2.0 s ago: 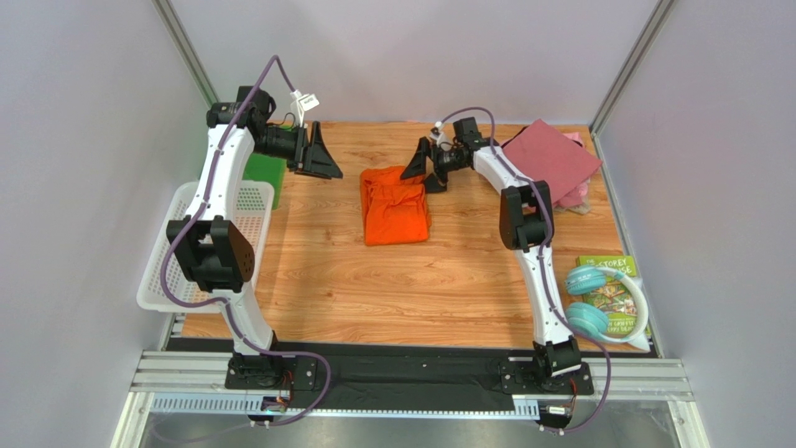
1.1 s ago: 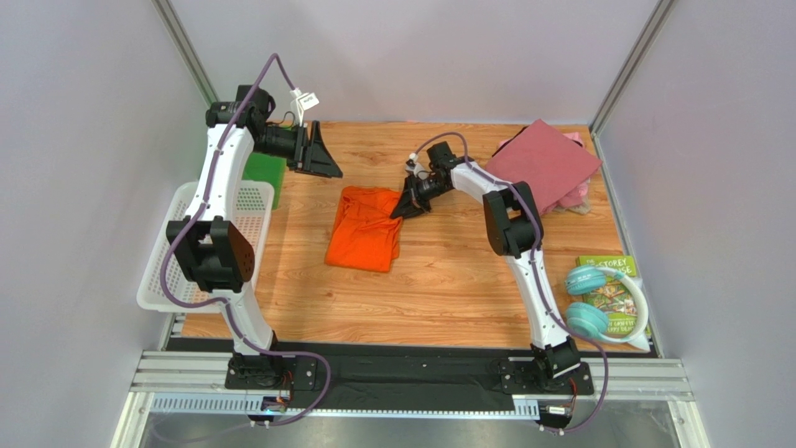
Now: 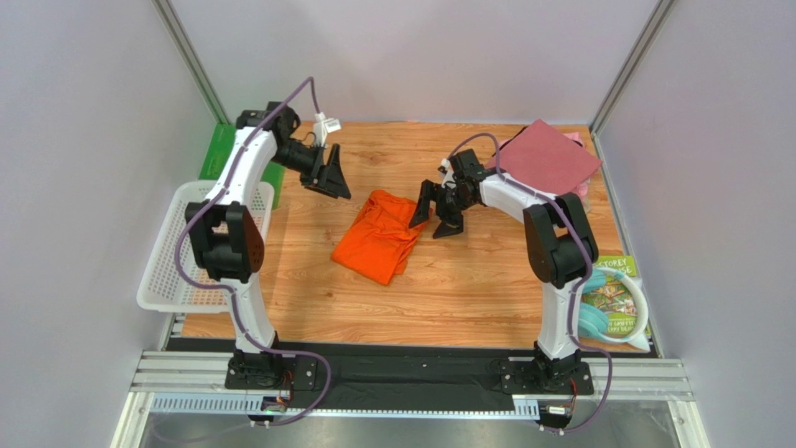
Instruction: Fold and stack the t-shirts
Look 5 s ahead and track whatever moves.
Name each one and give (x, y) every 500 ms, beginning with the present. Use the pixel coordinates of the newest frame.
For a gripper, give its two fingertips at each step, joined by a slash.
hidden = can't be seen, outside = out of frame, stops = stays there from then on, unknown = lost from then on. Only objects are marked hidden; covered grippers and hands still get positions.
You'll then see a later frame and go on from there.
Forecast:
orange t-shirt: (378, 236) (378, 238) (378, 238) (378, 238) (379, 236) (382, 231) (387, 220) (394, 208) (393, 208) (395, 209) (382, 240)
robot's left gripper: (339, 196)/(351, 197) (360, 216)/(373, 217) (367, 217)/(372, 217) (369, 216)/(375, 217) (376, 215)/(376, 215) (376, 200)/(376, 200) (373, 189)/(373, 189) (369, 185)/(369, 185) (368, 188)/(368, 188) (360, 210)/(360, 210) (356, 244)/(356, 244)
robot's right gripper: (410, 227)/(433, 236) (401, 231)/(416, 240) (399, 233)/(409, 239) (399, 231)/(405, 235) (403, 236)/(403, 236) (408, 223)/(408, 223) (416, 213)/(416, 213) (408, 202)/(408, 202) (414, 201)/(414, 201) (413, 221)/(414, 221) (421, 250)/(421, 250)

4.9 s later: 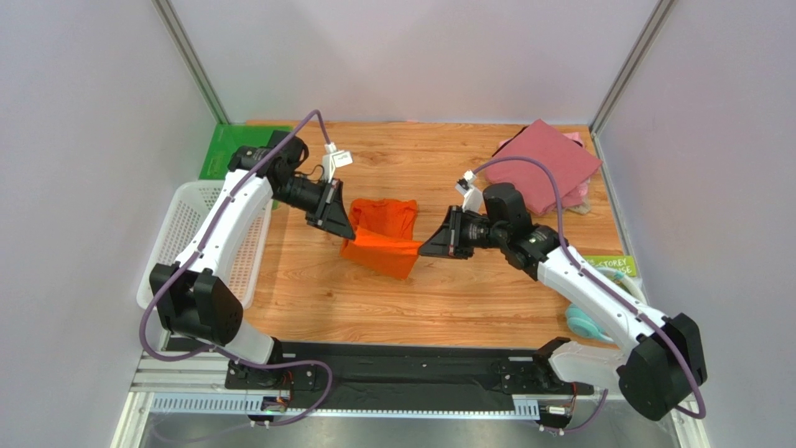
robot's left gripper: (355, 237)/(355, 237) (355, 243)/(355, 243) (349, 235)/(349, 235) (347, 231)/(347, 231) (349, 244)/(349, 244) (347, 261)/(347, 261) (346, 225)/(346, 225) (345, 210)/(345, 210) (346, 210)/(346, 210) (332, 185)/(342, 185) (327, 182)/(339, 183)
robot's right gripper: (420, 251)/(420, 251) (412, 230)/(412, 230) (408, 220)/(408, 220) (407, 220)/(407, 220) (421, 238)/(421, 238) (419, 248)/(419, 248) (404, 213)/(404, 213) (399, 196)/(399, 196) (399, 201)/(402, 204) (410, 186)/(420, 191) (375, 189)/(381, 194)

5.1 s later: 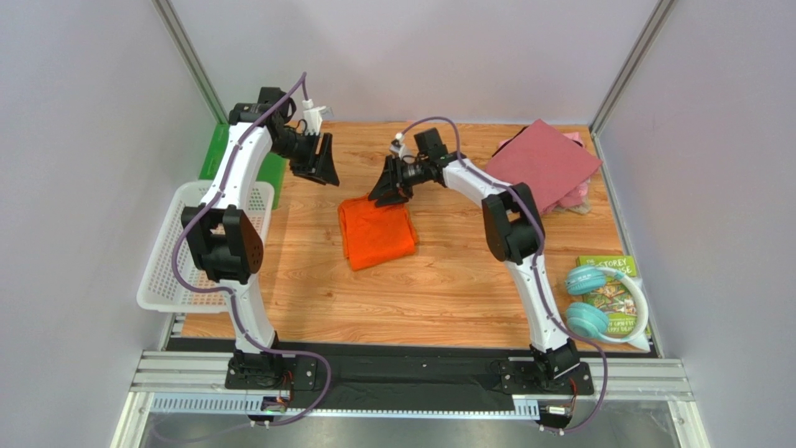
robot's right gripper: (371, 197)/(377, 203) (373, 204)/(379, 210) (343, 205)/(349, 211) (348, 214)/(354, 221) (371, 208)/(377, 214) (375, 246)/(381, 252) (364, 234)/(370, 239) (354, 258)/(360, 263) (358, 205)/(364, 211) (383, 195)/(388, 203) (393, 186)/(401, 197)

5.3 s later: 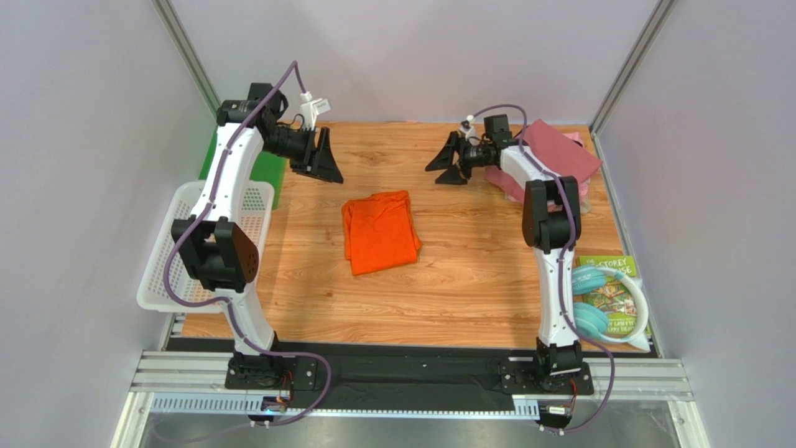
orange t-shirt: (381, 233) (381, 233) (377, 237) (362, 251) (357, 254) (431, 191) (500, 144) (507, 143) (520, 149) (525, 168) (529, 171)
robot's left gripper: (334, 179)/(343, 180) (335, 176)/(345, 177) (335, 175)/(345, 176) (335, 173)/(344, 175) (334, 181)/(344, 182) (328, 187)/(338, 188) (325, 198)/(336, 198) (325, 197)/(336, 198) (325, 194)/(336, 194) (324, 186)/(335, 187) (325, 185)/(336, 187)
robot's right gripper: (425, 170)/(434, 181) (401, 194)/(417, 203) (391, 203)/(406, 212) (376, 226)/(382, 229) (376, 235)/(376, 235) (448, 158)/(448, 159) (511, 113)/(511, 114) (526, 93)/(526, 93) (547, 151)/(548, 151) (558, 172)/(566, 183) (556, 145)/(567, 161)

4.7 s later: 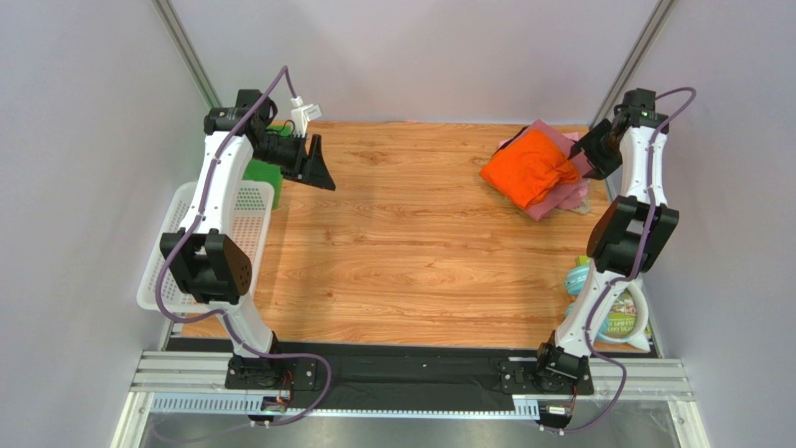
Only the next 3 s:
robot's left gripper: (325, 185)/(335, 187) (325, 184)/(336, 187) (323, 182)/(334, 185) (321, 180)/(333, 184) (321, 185)/(332, 188) (312, 191)/(326, 194) (303, 203)/(320, 207)
robot's right gripper: (572, 160)/(586, 177) (506, 132)/(512, 148) (510, 157)/(515, 173) (517, 135)/(523, 155) (520, 162)/(525, 183) (505, 148)/(519, 173) (493, 187)/(519, 196)

